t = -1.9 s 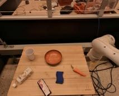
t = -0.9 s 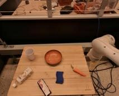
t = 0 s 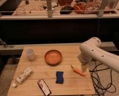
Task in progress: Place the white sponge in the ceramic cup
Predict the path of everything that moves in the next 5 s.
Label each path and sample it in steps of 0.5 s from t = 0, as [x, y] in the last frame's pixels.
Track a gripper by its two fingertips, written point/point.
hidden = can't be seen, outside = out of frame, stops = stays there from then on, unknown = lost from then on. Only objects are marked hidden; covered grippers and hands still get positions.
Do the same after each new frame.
robot's right gripper: [83, 72]/[78, 59] [80, 74]/[73, 61] [77, 75]/[69, 63] [75, 76]/[67, 65] [72, 78]/[64, 67] [71, 79]/[61, 69] [70, 79]/[60, 70] [69, 80]/[59, 71] [68, 80]/[58, 71] [68, 80]/[58, 72] [67, 80]/[59, 73]

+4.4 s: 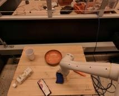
blue and white sponge: [60, 78] [60, 78] [61, 78] [61, 79] [60, 78] [60, 76] [59, 73] [57, 70] [55, 66] [52, 63] [50, 61]
robot's right gripper: [68, 80]/[58, 72] [67, 80]/[58, 73] [66, 80]/[59, 74] [64, 77]/[62, 75] [64, 76]/[63, 75] [63, 73]/[62, 73] [61, 70]/[61, 69] [60, 67]/[59, 66] [58, 63]/[57, 63] [55, 60]/[55, 60] [53, 59]/[52, 58]

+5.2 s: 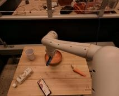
blue and white sponge: [49, 61] [47, 59] [45, 58] [44, 56] [42, 55] [41, 54] [40, 53] [39, 52] [39, 51] [38, 51] [38, 50]
robot's right gripper: [52, 58]/[51, 58] [50, 57]/[49, 56] [48, 55]/[47, 54] [46, 53]/[46, 53] [45, 52]/[44, 51] [44, 51]/[43, 50] [43, 50]/[42, 49] [43, 49]/[42, 49] [42, 48]/[41, 48] [41, 48]/[41, 47] [41, 47]/[40, 47]

